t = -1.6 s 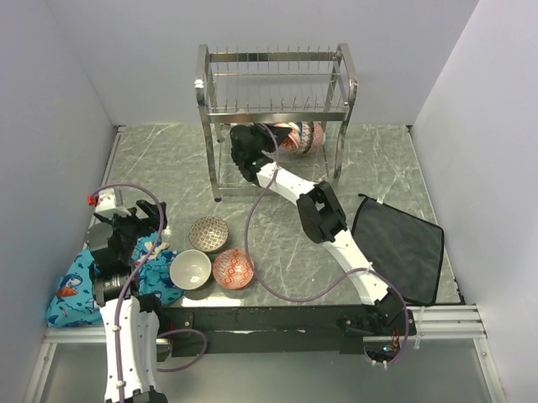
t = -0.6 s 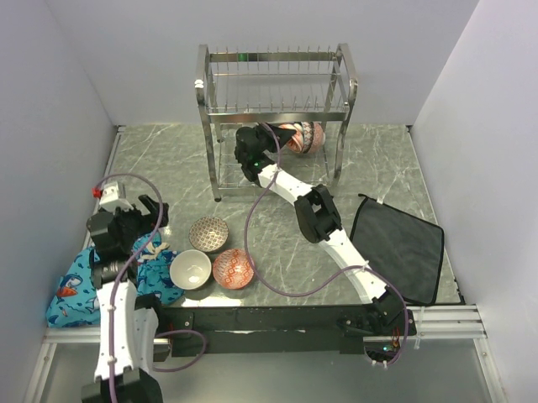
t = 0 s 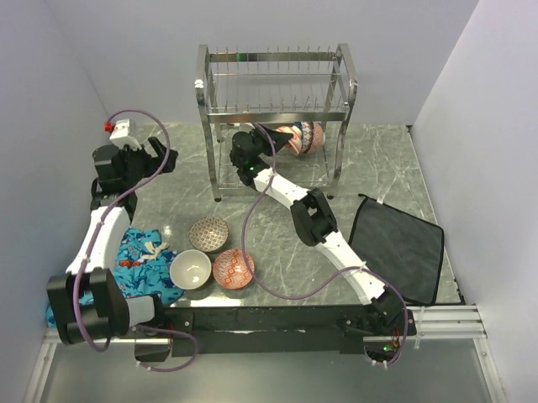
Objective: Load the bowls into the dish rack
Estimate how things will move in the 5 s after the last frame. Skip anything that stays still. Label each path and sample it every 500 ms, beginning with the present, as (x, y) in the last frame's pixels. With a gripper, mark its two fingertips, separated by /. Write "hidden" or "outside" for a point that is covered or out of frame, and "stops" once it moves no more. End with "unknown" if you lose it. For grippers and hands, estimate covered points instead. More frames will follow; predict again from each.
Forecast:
metal two-tier dish rack: (277, 120) (277, 120) (277, 120) (278, 120) (283, 121) (284, 122) (285, 122) (286, 122) (289, 121) (292, 120) (294, 121)
robot's left gripper: (151, 155)/(176, 152) (175, 140)/(197, 140) (198, 138)/(217, 141) (215, 143)/(222, 145) (223, 150)/(228, 151) (227, 155)/(239, 158) (227, 156)/(242, 160) (226, 156)/(243, 160) (229, 160)/(246, 164) (236, 165)/(240, 167) (248, 176)/(252, 178)

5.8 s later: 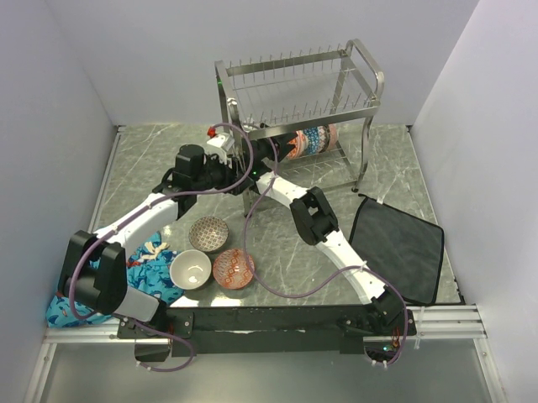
robot's left gripper: (241, 176)/(254, 182) (236, 174)/(251, 181) (226, 170)/(244, 179) (218, 174)/(237, 183) (204, 170)/(225, 180) (175, 173)/(202, 181) (158, 188)/(188, 195) (130, 195)/(163, 196) (129, 191)/(163, 192) (130, 197)/(164, 197) (124, 204)/(157, 201)
robot's right gripper: (293, 144)/(295, 134) (298, 139)/(301, 128) (306, 148)/(309, 138) (315, 149)/(318, 138) (340, 157)/(344, 144) (341, 184)/(343, 168) (320, 199)/(325, 182) (309, 197)/(318, 180) (223, 157)/(252, 135) (236, 248)/(252, 214) (258, 257)/(278, 240)

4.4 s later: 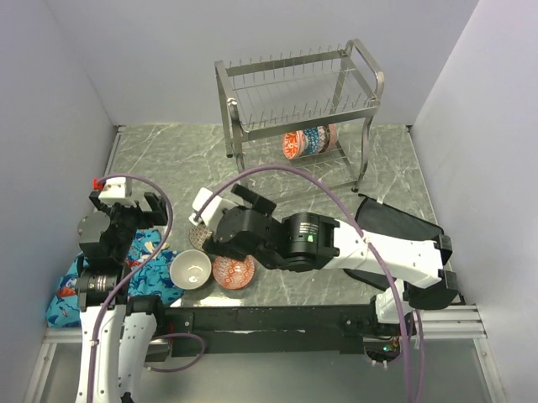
red patterned bowl with blue exterior: (234, 269) (234, 269) (234, 269) (234, 269) (234, 269) (249, 272) (290, 243) (326, 215) (332, 184) (335, 165) (334, 163)
robot's left gripper: (131, 194)/(164, 195) (126, 204)/(159, 202) (123, 206)/(155, 202) (123, 208)/(155, 204) (123, 209)/(155, 204) (123, 208)/(155, 203) (129, 202)/(161, 202) (131, 193)/(162, 192) (132, 197)/(162, 196) (135, 201)/(164, 200) (135, 202)/(165, 200)
robot's right gripper: (230, 234)/(248, 201) (256, 248)/(275, 227) (249, 258)/(263, 250) (247, 258)/(261, 252) (250, 267)/(258, 263) (258, 264)/(258, 264) (305, 229)/(305, 229) (347, 204)/(347, 204) (345, 176)/(345, 176) (343, 158)/(343, 158) (338, 155)/(338, 155)

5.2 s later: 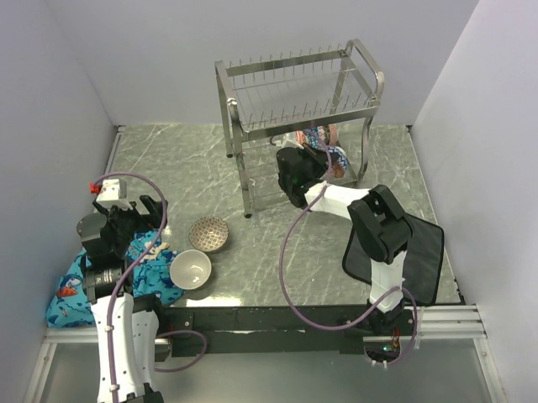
robot's left gripper: (136, 202)/(165, 201) (137, 202)/(166, 200) (138, 202)/(167, 200) (139, 202)/(167, 199) (138, 202)/(167, 199) (133, 197)/(163, 195) (122, 199)/(155, 196) (104, 206)/(140, 200) (94, 208)/(132, 200) (100, 210)/(136, 202) (99, 210)/(135, 202)
robot's right gripper: (339, 154)/(339, 154) (346, 155)/(346, 155) (343, 153)/(343, 153) (342, 154)/(343, 152) (339, 155)/(343, 149) (331, 173)/(336, 166) (282, 222)/(292, 206) (223, 271)/(232, 257) (228, 264)/(232, 252) (214, 271)/(224, 260) (211, 275)/(221, 270)

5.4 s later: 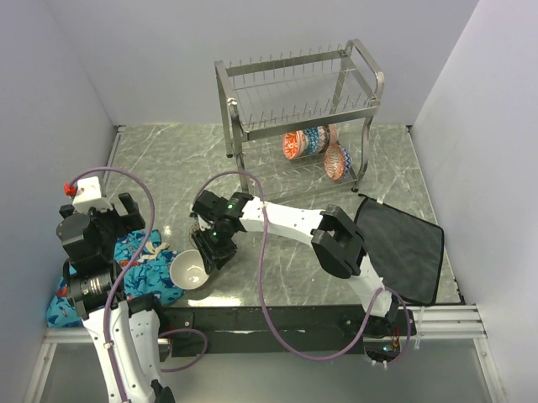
white bowl with tan exterior: (190, 269) (192, 271) (200, 275) (250, 266) (276, 234) (301, 202) (327, 169) (326, 164) (329, 163) (325, 162) (319, 164)
robot's left gripper: (99, 210)/(135, 202) (98, 210)/(134, 202) (102, 212)/(137, 204) (104, 208)/(138, 200) (110, 192)/(143, 186) (111, 192)/(144, 186) (114, 196)/(146, 189) (117, 200)/(148, 193) (120, 202)/(151, 196) (124, 201)/(155, 197) (125, 202)/(156, 198)
robot's right gripper: (207, 273)/(217, 269) (209, 272)/(215, 270) (216, 271)/(217, 270) (263, 255)/(263, 255) (315, 225)/(315, 224) (333, 182)/(333, 182) (334, 161)/(334, 160) (328, 154)/(329, 153) (332, 154)/(333, 154) (327, 154)/(328, 153) (320, 158)/(320, 158)

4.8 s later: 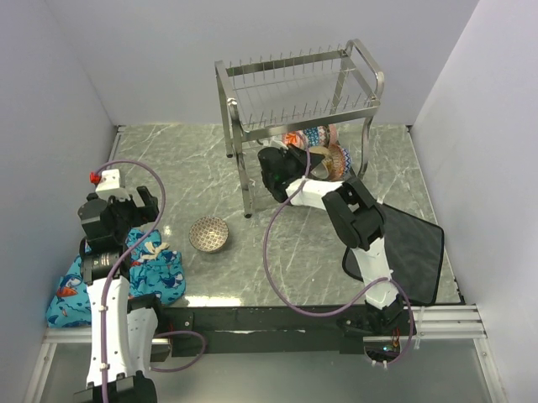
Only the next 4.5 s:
brown lattice-patterned bowl: (208, 234) (208, 234) (208, 234) (208, 234) (208, 234) (208, 234) (208, 234) (208, 234) (203, 239) (228, 243)
robot's left gripper: (124, 202)/(155, 198) (124, 202)/(155, 198) (125, 200)/(156, 196) (112, 180)/(147, 178) (109, 189)/(144, 185) (108, 201)/(143, 196) (109, 205)/(144, 201) (112, 206)/(147, 201) stops
robot's right gripper: (322, 156)/(323, 156) (312, 165)/(318, 155) (308, 169)/(315, 157) (312, 202)/(324, 184) (244, 213)/(266, 188) (214, 228)/(235, 221) (212, 239)/(229, 236) (214, 245)/(230, 243) (222, 241)/(226, 241) (239, 244)/(239, 244)

